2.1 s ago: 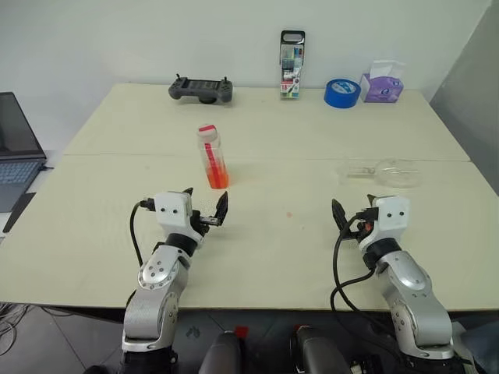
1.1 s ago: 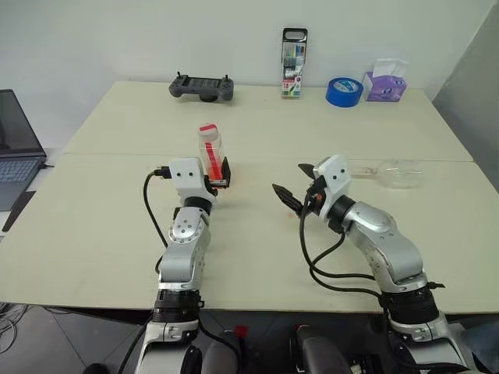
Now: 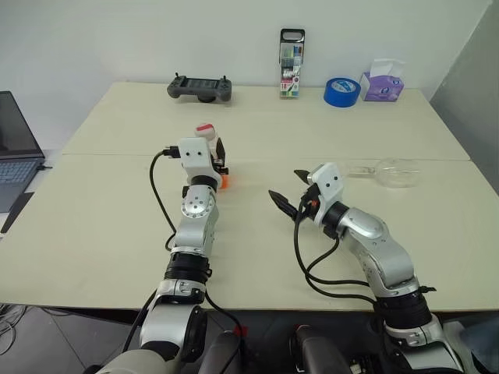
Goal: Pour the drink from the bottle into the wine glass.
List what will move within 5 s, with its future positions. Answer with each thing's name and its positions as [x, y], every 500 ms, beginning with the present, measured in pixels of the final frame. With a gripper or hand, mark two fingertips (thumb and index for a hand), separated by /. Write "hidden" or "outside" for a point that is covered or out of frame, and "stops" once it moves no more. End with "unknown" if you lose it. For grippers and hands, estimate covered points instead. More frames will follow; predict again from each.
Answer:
clear bottle of orange drink: [213, 157] [237, 154] [269, 171] [286, 192] [297, 205] [305, 213] [306, 210] [308, 210] [316, 211] [316, 210] [315, 207]
white bottle cap with red stripe: [205, 131] [232, 126] [268, 143] [291, 166] [304, 179] [313, 188] [314, 184] [318, 184] [327, 187] [329, 185] [327, 180]
left gripper: [199, 140]/[220, 138] [222, 135]/[247, 137] [258, 151]/[282, 161] [279, 170]/[301, 187] [292, 183]/[313, 203] [301, 190]/[323, 212] [301, 187]/[323, 209] [303, 187]/[326, 208] [310, 190]/[333, 210] [312, 188]/[335, 208] [310, 184]/[332, 203]
right gripper: [268, 190]/[294, 170] [281, 157]/[311, 136] [281, 159]/[308, 140] [281, 172]/[302, 157] [285, 184]/[303, 168] [295, 196]/[306, 176] [289, 189]/[308, 171] [294, 184]/[314, 172] [298, 185]/[319, 168] [292, 177]/[315, 150] [291, 166]/[320, 139]

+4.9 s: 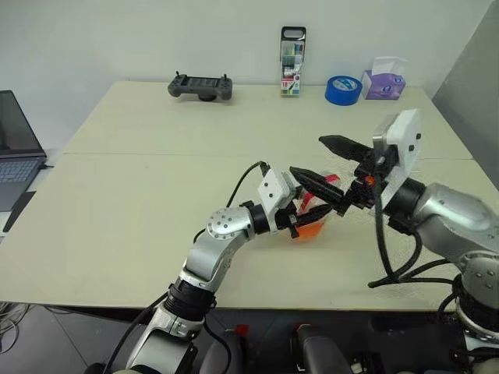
clear bottle of orange drink: [316, 209] [310, 199] [304, 189] [303, 188] [303, 186] [304, 188] [316, 196] [310, 191] [312, 185] stops
white bottle cap with red stripe: [329, 182] [321, 172] [312, 162] [309, 161] [310, 161] [311, 161] [322, 171] [314, 167] [317, 161] [317, 161] [321, 159]
left gripper: [312, 186]/[334, 206] [304, 177]/[326, 194] [297, 169]/[319, 183] [295, 167]/[317, 182] [296, 167]/[317, 181] [296, 169]/[318, 183] [309, 177]/[332, 193] [303, 173]/[324, 191] [306, 167]/[330, 181] stops
right gripper: [289, 168]/[319, 139] [296, 160]/[322, 141] [303, 152]/[326, 144] [286, 157]/[322, 146] [290, 159]/[324, 150] [295, 159]/[320, 152] [309, 175]/[321, 160] [298, 185]/[310, 153] [290, 171]/[323, 148] [296, 153]/[335, 143] [301, 151]/[332, 143]

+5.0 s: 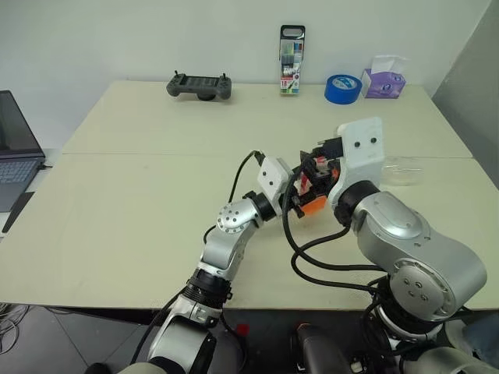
white bottle cap with red stripe: [321, 159] [325, 159] [331, 159] [325, 157] [325, 160] [326, 163] [327, 165] [322, 164] [321, 163] [327, 156] [377, 139]
left gripper: [306, 164]/[331, 178] [311, 165]/[336, 181] [316, 165]/[342, 182] [311, 164]/[334, 181] [310, 167]/[334, 182] [311, 169]/[334, 186] [312, 172]/[334, 189] [308, 170]/[331, 187] [307, 170]/[330, 186] [311, 164]/[334, 181] [307, 168]/[332, 181]
right gripper: [301, 151]/[332, 143] [305, 158]/[323, 146] [309, 168]/[317, 148] [303, 160]/[325, 137] [299, 145]/[337, 128] [304, 153]/[341, 135] [310, 162]/[347, 144] [305, 164]/[342, 148] [306, 164]/[336, 152] [310, 157]/[335, 146] [359, 139]/[387, 130]

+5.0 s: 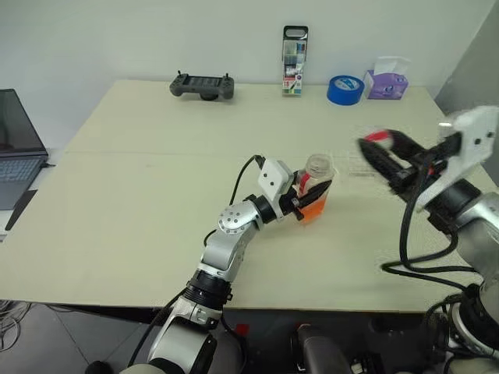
clear bottle of orange drink: [314, 189] [305, 178] [285, 165] [205, 148] [178, 154] stops
white bottle cap with red stripe: [377, 139] [400, 224] [395, 231] [397, 231] [397, 231] [397, 231] [397, 231] [397, 231] [397, 231] hidden hidden
clear wine glass: [381, 171] [381, 171] [381, 171] [381, 171] [381, 171] [381, 171] [381, 171] [381, 171] [381, 171] [376, 168] [350, 122]
left gripper: [307, 168]/[332, 181] [297, 159]/[322, 168] [275, 150]/[301, 155] [191, 133]/[215, 133] [162, 139]/[187, 137] [155, 157]/[193, 157] [155, 194]/[191, 195] [260, 189]/[289, 207] [264, 185]/[291, 206] [262, 182]/[289, 202] [253, 185]/[281, 204]
right gripper: [359, 139]/[387, 130] [382, 215]/[409, 218] [370, 213]/[405, 216] [238, 184]/[266, 165] [213, 182]/[238, 160] [224, 185]/[247, 164] [249, 179]/[272, 160] [367, 151]/[374, 171] [360, 156]/[359, 183] [354, 152]/[356, 168] [319, 137]/[328, 138]
human hand: outside outside outside outside outside outside outside outside [3, 284]/[17, 290] [16, 238]/[30, 266] outside

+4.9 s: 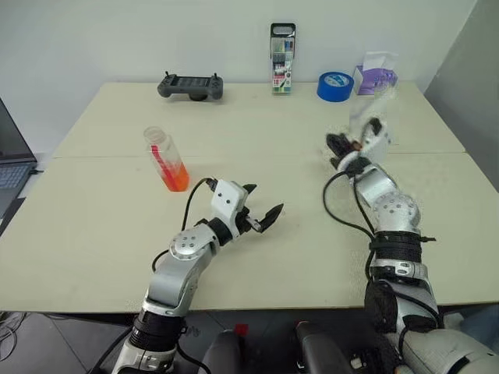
clear wine glass: [361, 122] [276, 128] [253, 151] [275, 167] [280, 167] [288, 167] stops
left gripper: [257, 185]/[284, 203] [231, 189]/[260, 208] [217, 211]/[247, 225] [207, 203]/[239, 216] [211, 198]/[243, 210] [211, 193]/[243, 205] [182, 192]/[217, 199] [156, 174]/[194, 175] [149, 153]/[187, 154] [155, 141]/[192, 144] [164, 137]/[190, 137]
right gripper: [327, 136]/[336, 137] [265, 147]/[273, 144] [248, 170]/[255, 166] [265, 184]/[272, 179] [269, 183]/[277, 179] [266, 198]/[284, 183] [304, 193]/[327, 166] [291, 142]/[308, 100] [278, 143]/[291, 104] [277, 142]/[291, 103] [278, 143]/[296, 105]

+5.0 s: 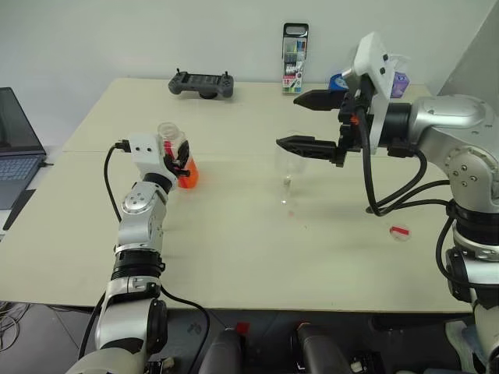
clear bottle of orange drink: [179, 156] [218, 108] [236, 105] [253, 102] [260, 100] stops
left gripper: [161, 139]/[187, 140] [207, 96]/[233, 98] [231, 96]/[253, 93] [256, 95]/[272, 88] [267, 94]/[281, 86] stops
right gripper: [276, 141]/[293, 102] [312, 178]/[338, 148] [313, 183]/[342, 155] [315, 188]/[347, 163] [317, 189]/[350, 164] [317, 187]/[351, 163] [317, 186]/[351, 162] [317, 185]/[350, 162] [316, 183]/[350, 159] stops

